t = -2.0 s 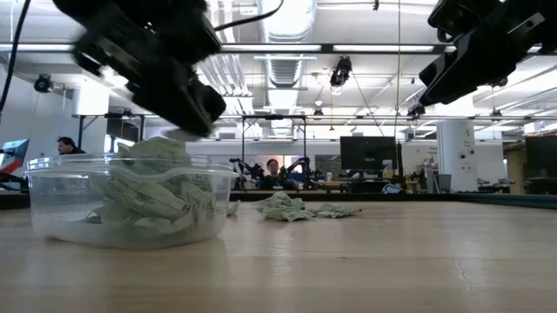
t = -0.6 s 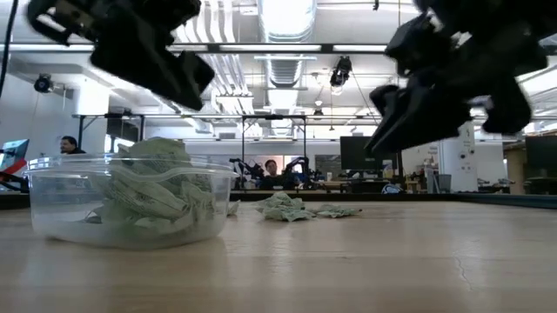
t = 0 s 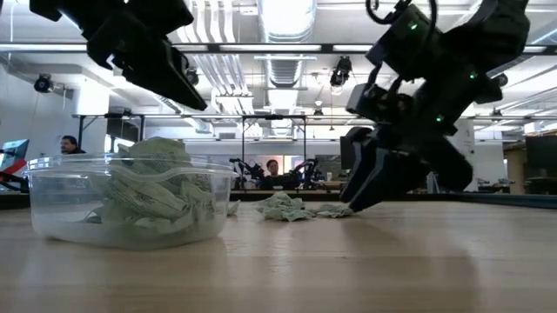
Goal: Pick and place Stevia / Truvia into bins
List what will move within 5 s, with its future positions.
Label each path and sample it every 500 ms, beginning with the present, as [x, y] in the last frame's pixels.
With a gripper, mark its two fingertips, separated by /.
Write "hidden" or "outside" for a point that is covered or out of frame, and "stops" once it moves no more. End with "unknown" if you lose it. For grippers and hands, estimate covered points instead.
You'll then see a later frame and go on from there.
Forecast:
pale green sweetener packet: [334, 212] [330, 212] [332, 211] [334, 206] [331, 186] [328, 165] [263, 78] [171, 117] [129, 124] [142, 144] [153, 159]
robot's left gripper: [203, 107]/[199, 107] [203, 113]/[198, 113] [203, 113]/[198, 113] [203, 113]/[198, 113] [202, 113]/[198, 114] [202, 114]/[197, 115] [200, 115]/[196, 116] [192, 121]/[190, 126] stops
robot's right gripper: [350, 210]/[342, 203] [345, 213]/[338, 206] [348, 216]/[342, 212] [353, 218]/[348, 215] [354, 205]/[352, 204] [338, 166]/[337, 166] [282, 86]/[280, 87] [199, 118]/[198, 117] [155, 124]/[155, 124] [145, 142]/[146, 141] [156, 141]/[148, 142]

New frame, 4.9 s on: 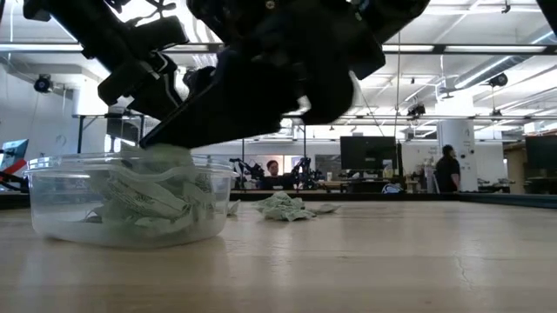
pale green sweetener packet: [229, 209] [229, 209] [229, 209] [227, 208] [224, 208] [224, 200] [218, 155] [180, 132] [124, 150] [133, 158] [134, 161]
robot's left gripper: [191, 121]/[189, 126] [203, 129]/[200, 136] [239, 157]/[236, 163] [228, 197]/[221, 203] [226, 205]/[220, 210] [222, 206]/[221, 206] [233, 172]/[233, 172] [155, 116]/[155, 116] [124, 162]/[124, 162] [150, 154]/[131, 149] [197, 100]/[191, 101]
robot's right gripper: [152, 144]/[146, 144] [273, 65]/[260, 75] [434, 95]/[424, 98] [439, 58]/[432, 63] [434, 62]/[428, 67] [435, 62]/[428, 67] [434, 61]/[427, 66] [429, 54]/[422, 59] [428, 55]/[421, 60] [408, 82]/[400, 84] [348, 157]/[344, 154]

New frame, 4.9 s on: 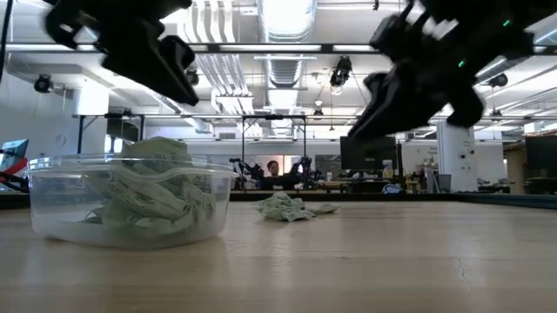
pale green sweetener packet: [326, 209] [326, 209] [322, 209] [319, 206] [319, 190] [308, 158] [263, 84] [185, 108] [160, 146] [154, 149] [152, 148]
robot's left gripper: [193, 103]/[185, 101] [195, 102]/[191, 103] [195, 106]/[190, 108] [195, 106]/[190, 108] [195, 106]/[190, 109] [195, 107]/[190, 109] [186, 112]/[182, 117] [179, 108]/[179, 114] stops
robot's right gripper: [355, 138]/[351, 136] [323, 199]/[316, 192] [317, 208]/[311, 201] [320, 215]/[315, 207] [319, 212]/[318, 212] [306, 163]/[306, 163] [262, 61]/[262, 61] [176, 60]/[176, 60] [149, 146]/[149, 146] [158, 134]/[146, 138] [255, 9]/[214, 37]

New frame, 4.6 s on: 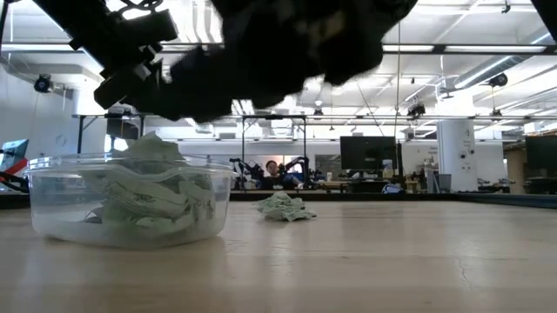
pale green sweetener packet: [269, 205] [269, 205] [269, 205] [269, 205] [269, 205] [268, 206] [260, 207] [243, 208] [235, 200] [209, 166] [150, 140]
robot's left gripper: [179, 108]/[178, 115] [187, 107]/[187, 112] [230, 130]/[227, 136] [253, 154]/[255, 157] [260, 185]/[266, 185] [271, 198]/[277, 198] [256, 200]/[262, 201] [238, 205]/[245, 206] [239, 203]/[239, 203] [227, 169]/[227, 169] [145, 142]/[145, 142]
robot's right gripper: [162, 101]/[142, 112] [277, 36]/[244, 56] [416, 100]/[380, 115] [410, 93]/[398, 98] [408, 85]/[400, 90] [406, 85]/[399, 90] [406, 84]/[399, 89] [405, 84]/[398, 89] [406, 86]/[399, 90] stops

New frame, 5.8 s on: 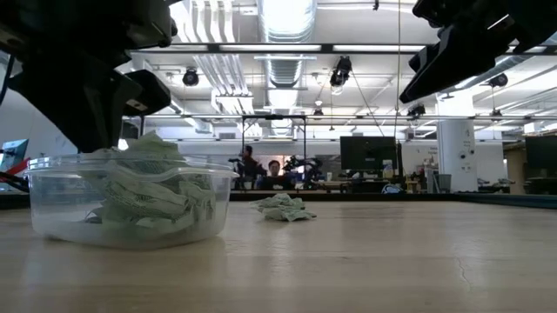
pale green sweetener packet: [152, 148] [152, 148] [152, 148] [152, 148] [152, 148] [152, 148] [152, 148] [152, 148] [152, 148] [153, 156] [154, 166]
pale green sweetener packet: [106, 161] [104, 175] stops
pale green sweetener packet: [296, 214] [296, 214] [296, 214] [296, 214] [296, 214] [298, 214] [302, 215] [267, 183] [205, 130] [158, 130] [142, 156]
robot's left gripper: [108, 165]/[108, 165] [119, 153]/[101, 150] [190, 80]/[187, 81] [192, 75]/[191, 78] [191, 75]/[190, 79] [191, 76]/[190, 80] [191, 76]/[190, 80] [189, 77]/[188, 81] [187, 79]/[186, 84] stops
robot's right gripper: [409, 98]/[403, 101] [407, 96]/[401, 99] [397, 66]/[384, 71] [312, 146]/[305, 144] [287, 199]/[282, 196] [288, 221]/[284, 218] [289, 222]/[288, 221] [269, 161]/[269, 161] [204, 81]/[204, 81] [140, 123]/[140, 123] [145, 157]/[145, 157]

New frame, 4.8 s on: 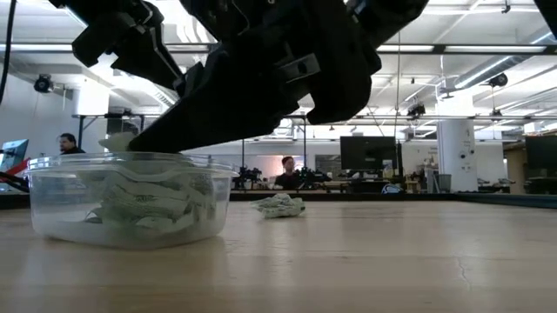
pale green sweetener packet: [135, 150] [143, 158] [146, 156] [151, 152] stops
pale green sweetener packet: [281, 202] [281, 202] [281, 202] [281, 202] [281, 202] [281, 205] [282, 201] [265, 144] [206, 62] [135, 100] [99, 143]
robot's left gripper: [184, 82]/[183, 86] [184, 82]/[183, 86] [184, 82]/[183, 86] [185, 82]/[183, 86] [189, 87]/[188, 92] [187, 95]/[186, 100] [187, 95]/[186, 100] [187, 95]/[186, 100] [187, 94]/[186, 100] [183, 86]/[183, 94] [183, 89]/[184, 96]
robot's right gripper: [138, 149]/[138, 149] [148, 161]/[148, 161] [154, 151]/[143, 152] [224, 75]/[193, 89] [291, 166]/[277, 160] [284, 208]/[279, 202] [291, 216]/[288, 212] [285, 159]/[285, 159] [210, 67]/[210, 67] [147, 102]/[147, 102] [183, 115]/[175, 116]

